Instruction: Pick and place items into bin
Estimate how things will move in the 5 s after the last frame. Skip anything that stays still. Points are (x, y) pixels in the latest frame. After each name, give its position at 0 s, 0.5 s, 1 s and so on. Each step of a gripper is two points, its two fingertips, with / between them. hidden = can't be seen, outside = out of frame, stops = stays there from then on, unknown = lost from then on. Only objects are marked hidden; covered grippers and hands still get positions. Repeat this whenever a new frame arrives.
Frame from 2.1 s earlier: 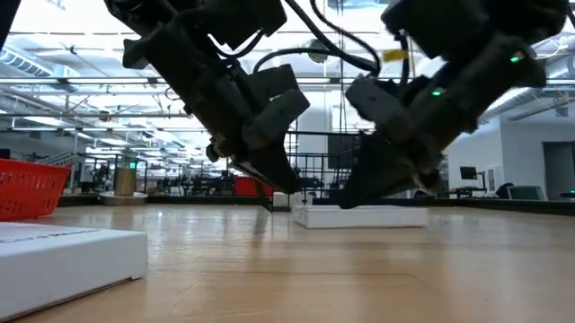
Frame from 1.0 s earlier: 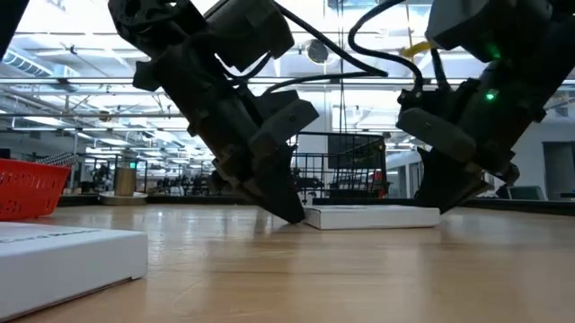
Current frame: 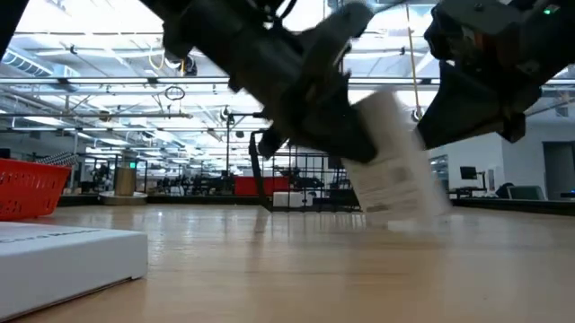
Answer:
white and green Acer box: (395, 161) (399, 170) (403, 179) (398, 216) (396, 225) (398, 206) (399, 187) (393, 179) stops
robot's left gripper: (372, 158)/(375, 156) (372, 158)/(375, 156) (413, 93)/(416, 89) (384, 131)/(387, 128) (309, 202)/(311, 200) (324, 270)/(327, 270) (332, 250)/(335, 249) (347, 235)/(350, 235) (345, 239)/(348, 238) (318, 207)/(320, 206) (317, 110)/(318, 108)
robot's right gripper: (407, 146)/(407, 146) (377, 150)/(377, 150) (379, 112)/(379, 112) (418, 122)/(418, 122) (461, 216)/(461, 216) (401, 219)/(401, 219) (386, 159)/(386, 159) (372, 140)/(372, 140) (384, 154)/(384, 154) (386, 156)/(386, 156) (389, 160)/(389, 160)

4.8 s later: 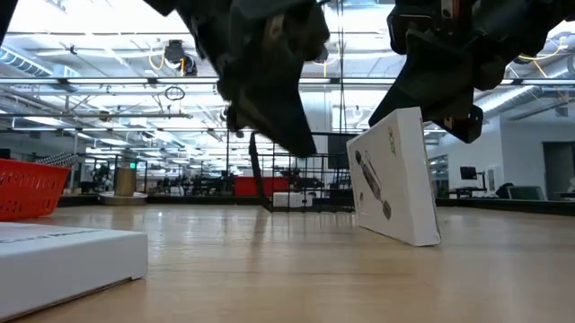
white and green Acer box: (394, 179) (394, 179) (395, 178) (398, 178) (399, 177) (402, 177) (402, 177) (405, 177) (432, 195) (459, 213) (485, 231)
robot's left gripper: (311, 156)/(313, 154) (299, 84)/(300, 82) (308, 120)/(306, 121) (339, 103)/(325, 115) (358, 112)/(339, 127) (359, 126)/(337, 147) (363, 118)/(336, 140) (375, 129)/(344, 147) (371, 149)/(362, 154) (389, 134)/(389, 134) (376, 139)/(376, 139)
robot's right gripper: (386, 157)/(386, 157) (390, 161)/(390, 161) (388, 155)/(388, 155) (389, 155)/(389, 155) (389, 152)/(389, 152) (388, 148)/(388, 148) (384, 147)/(384, 147) (383, 144)/(383, 144) (383, 143)/(383, 143) (401, 178)/(401, 178) (475, 203)/(475, 203)

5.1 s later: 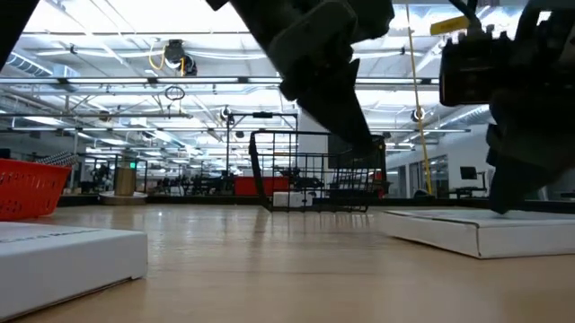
white and green Acer box: (485, 231) (404, 224) (384, 220) (379, 217) (376, 217) (373, 213) (357, 203) hidden hidden hidden hidden
robot's left gripper: (372, 148)/(372, 148) (363, 207)/(365, 207) (359, 212)/(362, 212) (343, 137)/(343, 137) (319, 211)/(319, 211) (340, 214)/(340, 214) (345, 212)/(345, 212) (340, 215)/(341, 215) (351, 204)/(351, 204) (350, 205)/(350, 205) (352, 201)/(353, 200)
robot's right gripper: (490, 213)/(490, 213) (428, 251)/(428, 251) (392, 198)/(392, 198) (433, 200)/(433, 200) (429, 240)/(429, 240) (390, 210)/(390, 210) (366, 192)/(366, 192) (350, 167)/(350, 167) (359, 166)/(359, 166) (425, 156)/(425, 156) outside

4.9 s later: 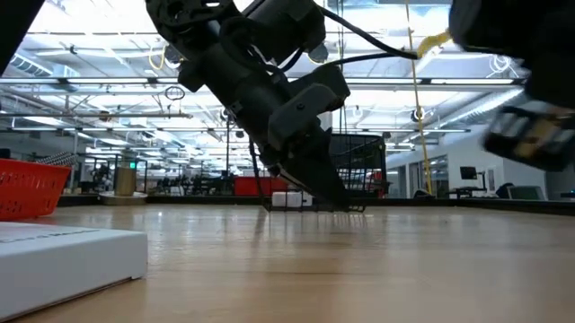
white and green Acer box: hidden hidden hidden (414, 228) (403, 227) (396, 227) (404, 227) (416, 221) (408, 199) (401, 186) (437, 235)
robot's left gripper: (350, 203)/(352, 202) (353, 199)/(355, 199) (353, 200)/(355, 199) (352, 198)/(354, 197) (352, 197)/(354, 197) (326, 182)/(328, 181) (322, 217)/(324, 216) (323, 241)/(326, 241) (321, 244)/(324, 244) (342, 231)/(345, 231) (373, 168)/(376, 165)
robot's right gripper: outside outside (480, 276)/(480, 276) (389, 225)/(389, 225) (359, 202)/(359, 202) (403, 192)/(403, 192) (430, 238)/(430, 238) (402, 221)/(402, 221) (393, 164)/(393, 164) (379, 150)/(379, 150) (405, 188)/(405, 188)

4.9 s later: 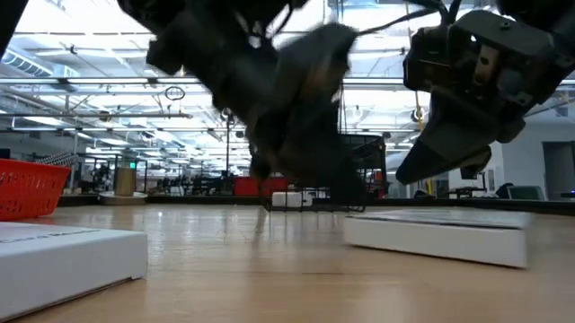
white and green Acer box: (437, 235) (437, 234) (427, 231) (410, 225) (419, 218) (395, 200) (371, 181) (397, 177) (406, 176) stops
robot's left gripper: (364, 194)/(367, 192) (371, 170)/(374, 167) (365, 189)/(369, 187) (335, 223)/(338, 223) (342, 230)/(345, 230) (354, 232)/(358, 230) (348, 235)/(352, 234) (362, 226)/(366, 224) (373, 217)/(377, 214) (378, 207)/(383, 204) (382, 201)/(386, 198)
robot's right gripper: (399, 181)/(399, 181) (473, 209)/(473, 209) (441, 225)/(441, 225) (483, 219)/(483, 219) (538, 170)/(538, 170) (486, 257)/(486, 257) (389, 166)/(389, 166) (404, 220)/(404, 220) (383, 200)/(383, 200) stops

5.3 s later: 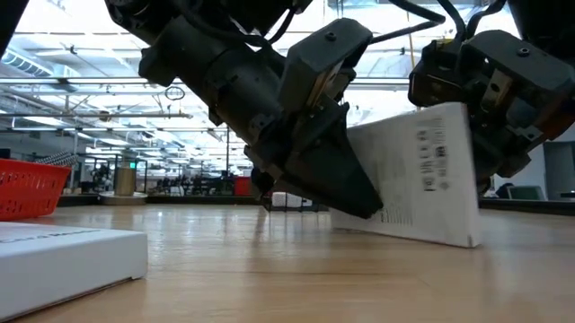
white and green Acer box: (405, 177) (407, 177) (445, 217) (452, 223) (455, 223) (466, 223) (470, 224) (438, 226) (434, 227) (431, 223) (419, 213)
robot's left gripper: (376, 206)/(380, 204) (374, 209)/(378, 206) (377, 207)/(381, 204) (386, 192)/(390, 189) (386, 184)/(390, 182) (389, 183)/(392, 181) (391, 180)/(394, 178) (359, 213)/(363, 212) (374, 196)/(378, 193) (340, 232)/(344, 231) (342, 244)/(346, 243)
robot's right gripper: (386, 203)/(386, 203) (386, 202)/(386, 202) (386, 170)/(386, 170) (409, 185)/(409, 185) (459, 211)/(459, 211) (472, 184)/(472, 184) (490, 227)/(490, 227) (435, 219)/(435, 219) (451, 246)/(451, 246) (409, 225)/(409, 225) (384, 195)/(384, 195)

